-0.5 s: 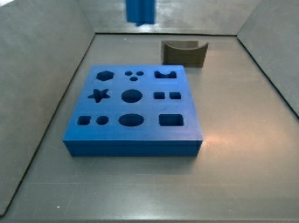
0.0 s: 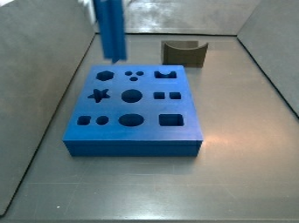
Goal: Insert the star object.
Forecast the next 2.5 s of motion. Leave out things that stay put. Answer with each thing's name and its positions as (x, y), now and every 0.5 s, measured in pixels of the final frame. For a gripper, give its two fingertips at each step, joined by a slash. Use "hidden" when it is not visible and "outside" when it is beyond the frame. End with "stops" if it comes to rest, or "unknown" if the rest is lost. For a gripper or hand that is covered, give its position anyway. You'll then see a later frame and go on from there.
blue star-shaped peg: (112, 29) (96, 61) (96, 69) (92, 75) (88, 78) (86, 80)
blue board with shaped holes: (134, 109) (134, 109) (134, 109) (132, 111) (129, 113) (127, 112)
gripper: (120, 21)/(97, 22) (105, 52)/(84, 55) (105, 63)/(84, 66) (99, 68)/(78, 70) (97, 70)/(75, 73) (96, 78)/(75, 82)

